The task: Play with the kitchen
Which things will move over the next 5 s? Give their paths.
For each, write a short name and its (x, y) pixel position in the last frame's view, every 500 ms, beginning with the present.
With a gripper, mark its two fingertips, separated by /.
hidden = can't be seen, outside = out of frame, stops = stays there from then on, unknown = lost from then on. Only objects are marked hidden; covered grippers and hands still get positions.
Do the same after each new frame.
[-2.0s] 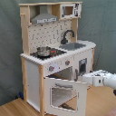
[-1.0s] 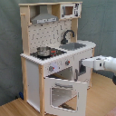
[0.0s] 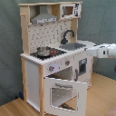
white robot gripper: (85, 50)/(94, 47) (88, 45)/(96, 42) (90, 40)/(97, 38) (87, 35)/(94, 34) (84, 32)/(90, 30) (80, 30)/(87, 29) (78, 28)/(84, 27) (75, 27)/(82, 25) (72, 26)/(79, 24) (71, 23)/(78, 22) (70, 22)/(76, 20)

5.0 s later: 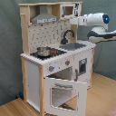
white toy microwave door: (70, 11) (70, 11) (70, 11) (70, 11) (70, 11) (70, 11) (70, 11) (71, 11) (72, 11) (74, 11) (75, 11)
white robot gripper: (70, 22)/(76, 20) (67, 19)/(74, 17) (65, 17)/(72, 16) (63, 16)/(70, 14) (62, 15)/(68, 14) (62, 15)/(66, 13) (63, 14)/(65, 14) (65, 15)/(67, 14) (67, 15)/(69, 14) (70, 15)/(72, 14) (72, 15)/(74, 14)

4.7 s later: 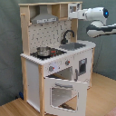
white robot gripper: (71, 15)/(73, 14) (72, 15)/(75, 14) (74, 15)/(77, 14) (76, 15)/(80, 13) (77, 14)/(82, 13) (79, 13)/(85, 12) (82, 10)/(88, 11) (84, 7)/(90, 10) (85, 6)/(91, 10) (84, 6)/(90, 12) (82, 6)/(88, 13)

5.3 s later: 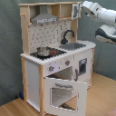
white robot gripper: (81, 6)/(86, 14) (79, 5)/(84, 14) (77, 4)/(82, 13) (74, 3)/(79, 14) (72, 3)/(76, 15) (73, 4)/(76, 16) (74, 5)/(76, 18) (73, 4)/(75, 18) (72, 4)/(73, 19) (71, 4)/(72, 19) (69, 4)/(69, 19)

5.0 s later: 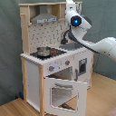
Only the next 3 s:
white toy microwave door: (76, 11) (76, 11) (76, 11) (76, 11) hidden hidden (83, 11)
white robot gripper: (69, 4)/(69, 19) (70, 5)/(70, 17) (72, 8)/(71, 14) (74, 9)/(73, 12) (79, 9)/(79, 12) (83, 10)/(83, 12) (86, 9)/(86, 11)

